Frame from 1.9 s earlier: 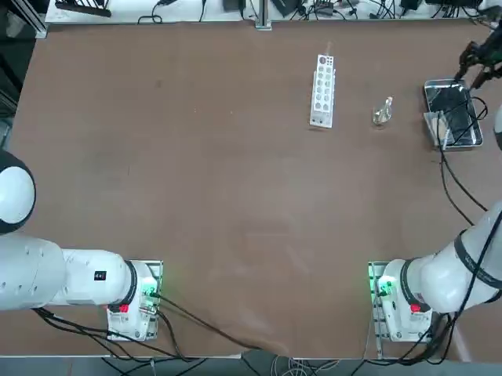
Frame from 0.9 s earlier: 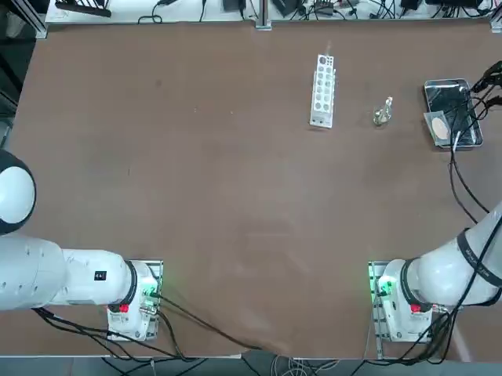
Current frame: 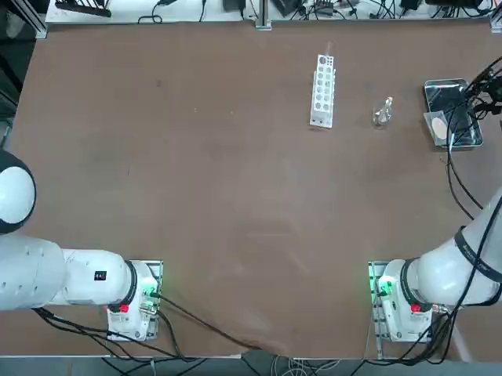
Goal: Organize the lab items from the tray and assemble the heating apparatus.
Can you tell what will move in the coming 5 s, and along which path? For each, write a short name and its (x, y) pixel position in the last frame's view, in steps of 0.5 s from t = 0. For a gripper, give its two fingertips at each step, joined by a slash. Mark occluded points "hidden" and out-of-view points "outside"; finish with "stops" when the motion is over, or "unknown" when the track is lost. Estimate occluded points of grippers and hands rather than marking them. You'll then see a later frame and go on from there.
black metal tripod stand: (468, 115) (468, 115) (468, 115) (468, 115) (468, 115) (468, 115) (468, 115) (470, 110) (472, 106) (469, 96) (461, 82)
right gripper: (465, 93)/(474, 110) (464, 94)/(472, 110) (463, 94)/(471, 110) (463, 95)/(470, 109) (464, 98)/(468, 104) (466, 100)/(468, 103) (466, 100)/(468, 103) (467, 94)/(469, 97) (469, 88)/(471, 91) (465, 78)/(468, 81) (456, 62)/(459, 66)

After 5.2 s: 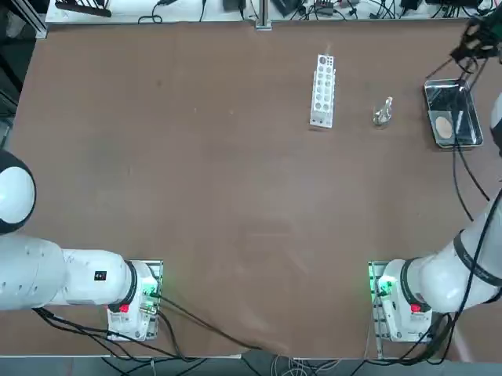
black metal tripod stand: (457, 75) (426, 73) (404, 84) (392, 92) (388, 96) (384, 99) stops
right gripper: (451, 55)/(454, 58) (420, 52)/(423, 55) (398, 64)/(401, 67) (386, 74)/(391, 78) (384, 76)/(391, 84) (381, 79)/(391, 90) (384, 73)/(398, 88) (400, 63)/(419, 78) (418, 69)/(441, 77) (428, 85)/(452, 88) (428, 97)/(451, 99)

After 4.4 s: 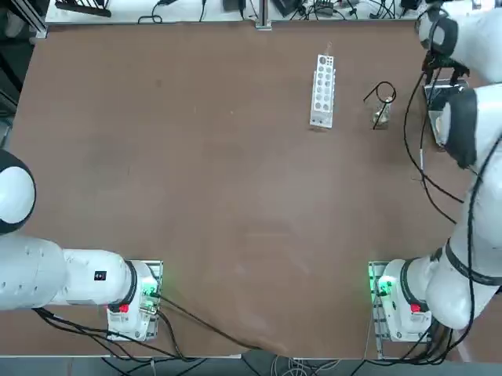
right gripper: (428, 82)/(453, 85) (428, 94)/(452, 97) (428, 105)/(451, 108) (428, 115)/(449, 118) (427, 120)/(447, 122) (427, 121)/(446, 123) (426, 121)/(445, 124) (425, 123)/(443, 125) stops

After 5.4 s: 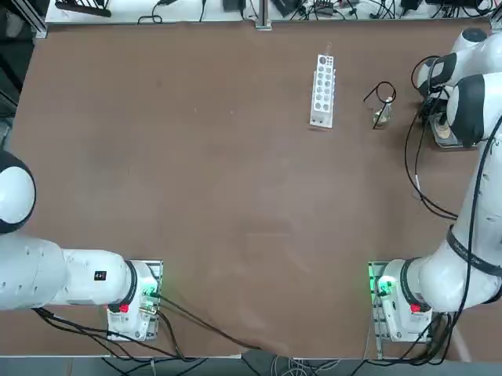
square wire gauze with white centre: (442, 128) (441, 128) (440, 127) (440, 126) (439, 126) (439, 126) (439, 125) (440, 121) (443, 116) (447, 107) (453, 88)
right gripper: (424, 125)/(442, 123) (424, 125)/(440, 122) (426, 125)/(438, 121) (429, 123)/(436, 121) (432, 122)/(435, 120) (432, 120)/(435, 119) (433, 117)/(436, 116) (434, 112)/(437, 111) (437, 105)/(440, 105) (442, 96)/(445, 95) (449, 77)/(452, 77)

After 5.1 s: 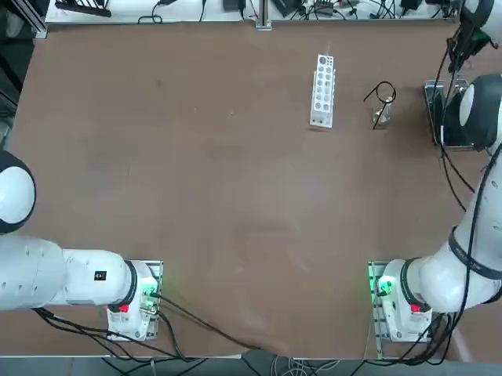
square wire gauze with white centre: (455, 83) (441, 76) (434, 72) hidden hidden hidden hidden hidden hidden hidden hidden
right gripper: (451, 72)/(454, 72) (436, 66)/(440, 66) (418, 62)/(421, 62) (395, 60)/(399, 61) (380, 62)/(383, 63) (375, 69)/(378, 69) (376, 77)/(379, 78) (376, 79)/(380, 80) (376, 82)/(379, 83) (376, 85)/(379, 86) (375, 88)/(378, 89)

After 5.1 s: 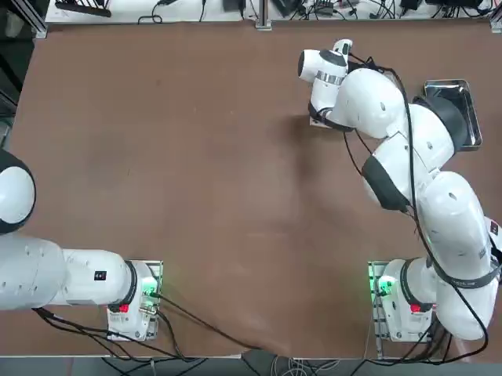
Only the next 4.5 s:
right gripper: (375, 89)/(378, 89) (374, 90)/(377, 91) (374, 87)/(377, 93) (374, 84)/(377, 96) (375, 82)/(378, 98) (376, 81)/(379, 97) (373, 82)/(376, 99) (368, 84)/(371, 100) (366, 70)/(369, 87) (369, 56)/(373, 74)

